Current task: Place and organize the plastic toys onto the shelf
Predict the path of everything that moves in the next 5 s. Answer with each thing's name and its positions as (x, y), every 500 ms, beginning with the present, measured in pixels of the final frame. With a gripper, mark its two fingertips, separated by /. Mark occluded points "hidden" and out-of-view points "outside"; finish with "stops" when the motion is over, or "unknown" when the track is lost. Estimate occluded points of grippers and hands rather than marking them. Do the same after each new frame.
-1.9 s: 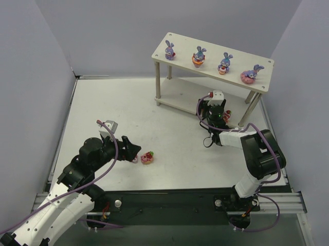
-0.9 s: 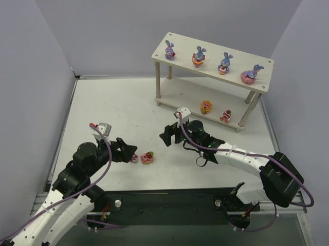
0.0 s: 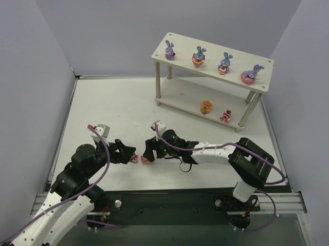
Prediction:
pink strawberry tart toy: (147, 158) (149, 154) (167, 122) (180, 101) (183, 102) (185, 101) stops
robot's left gripper: (121, 145)/(136, 148) (120, 145)/(135, 148) (120, 145)/(135, 148) (120, 145)/(135, 148) (120, 145)/(135, 148) (120, 145)/(135, 148) (120, 145)/(135, 148) (120, 145)/(135, 148) (119, 145)/(134, 145) (121, 155)/(136, 152) (123, 155)/(137, 151)
robot's right gripper: (143, 156)/(152, 150) (146, 154)/(148, 153) (160, 131)/(164, 130) (179, 100)/(183, 100) (181, 99)/(185, 99) (185, 100)/(189, 101) (187, 97)/(190, 99) (184, 99)/(193, 101) (181, 98)/(193, 100) (172, 113)/(184, 113) (177, 124)/(189, 124)

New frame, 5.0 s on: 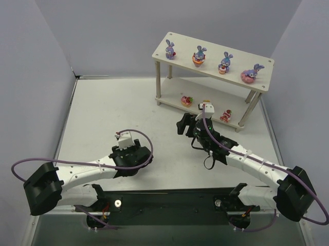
robot's left gripper: (123, 155)/(137, 151) (124, 156)/(135, 152) (125, 157)/(135, 153) (124, 158)/(136, 153) (126, 157)/(134, 154) (131, 150)/(139, 148) (152, 112)/(160, 113) (165, 98)/(171, 101) (169, 93)/(175, 96) stops
robot's right gripper: (177, 124)/(189, 124) (178, 128)/(190, 128) (179, 129)/(190, 129) (179, 129)/(190, 129) (179, 130)/(190, 130) (180, 130)/(191, 131) (189, 131)/(200, 132) (197, 136)/(207, 138) (198, 139)/(209, 141) (198, 141)/(209, 142) (198, 142)/(209, 144)

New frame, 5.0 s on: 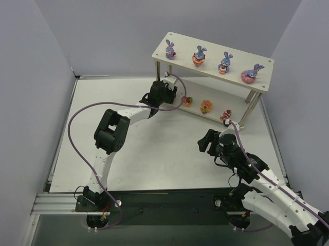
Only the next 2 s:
robot's left gripper: (169, 91)/(176, 95) (168, 91)/(177, 95) (168, 91)/(178, 96) (162, 88)/(177, 94) (144, 120)/(161, 122)
robot's right gripper: (198, 142)/(209, 144) (198, 142)/(209, 144) (198, 142)/(209, 144) (198, 142)/(210, 144) (212, 140)/(225, 144)

